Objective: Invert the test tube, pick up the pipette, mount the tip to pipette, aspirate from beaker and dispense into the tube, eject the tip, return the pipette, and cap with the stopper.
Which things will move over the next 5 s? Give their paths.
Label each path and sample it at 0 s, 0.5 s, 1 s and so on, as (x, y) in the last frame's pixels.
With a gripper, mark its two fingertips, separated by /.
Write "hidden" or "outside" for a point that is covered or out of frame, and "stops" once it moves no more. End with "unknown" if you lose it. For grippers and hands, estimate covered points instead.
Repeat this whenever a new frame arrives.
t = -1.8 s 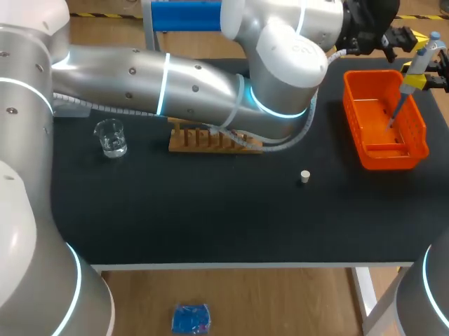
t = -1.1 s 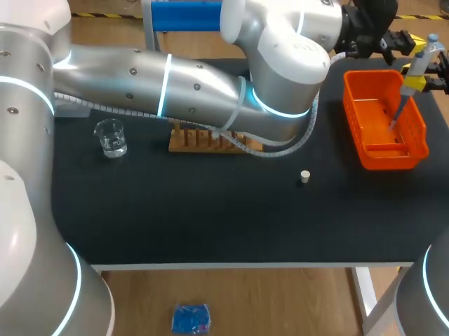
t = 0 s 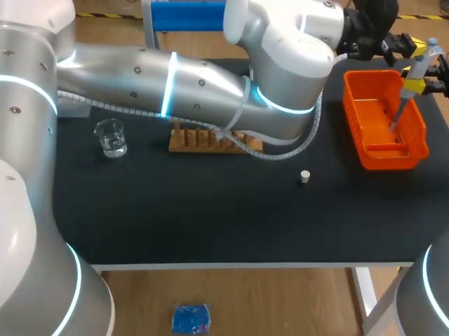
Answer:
clear pipette tip: (391, 128) (389, 145) (388, 155) stops
robot's left gripper: (425, 48)/(425, 48) (427, 49)/(427, 49) (424, 51)/(424, 51) (425, 31)/(431, 39) (403, 25)/(417, 49) (376, 47)/(389, 69) (352, 80)/(368, 105) (334, 104)/(349, 130) (325, 109)/(340, 135) (319, 97)/(335, 127) (292, 93)/(305, 123)

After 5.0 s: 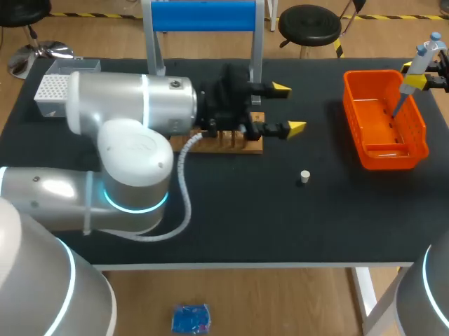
grey and blue pipette: (417, 72) (417, 72) (417, 72) (417, 72) (417, 72) (417, 72) (417, 72) (412, 72) (397, 70) (374, 86) (357, 98)
robot's left gripper: (292, 93)/(305, 123) (269, 93)/(279, 125) (247, 96)/(260, 129) (234, 88)/(245, 119) (231, 86)/(242, 118) (233, 87)/(246, 117) stops
robot's right gripper: (402, 78)/(399, 70) (402, 78)/(399, 70) (402, 78)/(399, 70) (402, 78)/(399, 70) (402, 78)/(399, 70) (402, 78)/(399, 70) (402, 78)/(399, 70) (401, 79)/(398, 71) (382, 79)/(378, 71) (358, 96)/(354, 87) (337, 109)/(334, 100)

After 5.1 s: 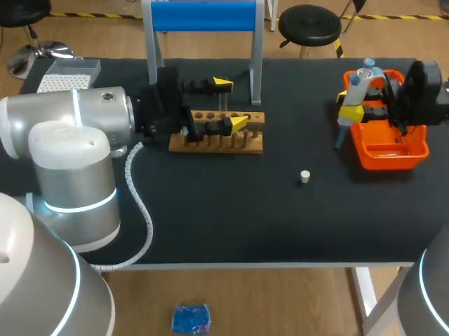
grey and blue pipette: (354, 100) (355, 101) (351, 104) (315, 113) (290, 118) (266, 122) (251, 115) (242, 110) (238, 108) stops
robot's left gripper: (233, 87)/(247, 117) (233, 87)/(247, 117) (234, 87)/(247, 117) (234, 87)/(247, 117) (234, 87)/(247, 117) (234, 87)/(247, 117) (234, 87)/(247, 117) (234, 87)/(247, 117) (233, 87)/(247, 117) (234, 87)/(247, 116) (237, 95)/(241, 104)
robot's right gripper: (337, 109)/(335, 100) (337, 110)/(335, 100) (334, 111)/(332, 102) (300, 122)/(298, 112) (269, 133)/(267, 123) (250, 131)/(249, 122) (235, 124)/(233, 115) (226, 117)/(225, 108) (221, 116)/(219, 107) (218, 115)/(217, 106) (217, 117)/(216, 108)

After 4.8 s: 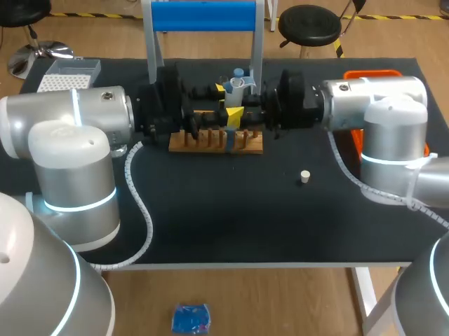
grey and blue pipette: (234, 107) (235, 109) (235, 110) (236, 111) (236, 111) (236, 111) (236, 111) (236, 111) (236, 111) (236, 111) (221, 104)
robot's right gripper: (218, 115)/(216, 106) (218, 117)/(216, 108) (219, 121)/(217, 98) (248, 117)/(244, 85) (288, 93)/(290, 64) (274, 53)/(282, 27) (250, 32)/(261, 9) (233, 32)/(244, 9) (227, 29)/(238, 8) stops

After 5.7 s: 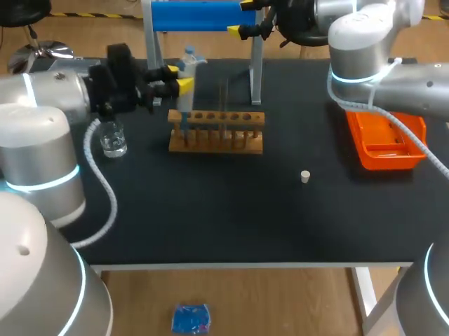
grey and blue pipette: (187, 87) (160, 62) (143, 40) (147, 30) (158, 26) (163, 24) (162, 20) hidden hidden hidden hidden
robot's left gripper: (187, 72)/(192, 79) (148, 45)/(154, 51) (140, 25)/(146, 29) (144, 11)/(151, 14) (156, 10)/(163, 12) (162, 7)/(170, 9) (159, 4)/(167, 6) (156, 6)/(164, 7) (163, 8)/(171, 8) stops

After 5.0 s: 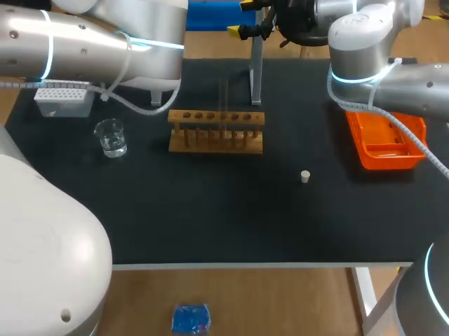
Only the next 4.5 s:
robot's left gripper: (164, 10)/(172, 10) (163, 15)/(172, 15) (166, 14)/(180, 15) (159, 11)/(189, 14) (159, 9)/(189, 12) (158, 4)/(189, 7) outside/(193, 1) outside/(194, 8) (176, 4)/(195, 23) (182, 36)/(195, 58)

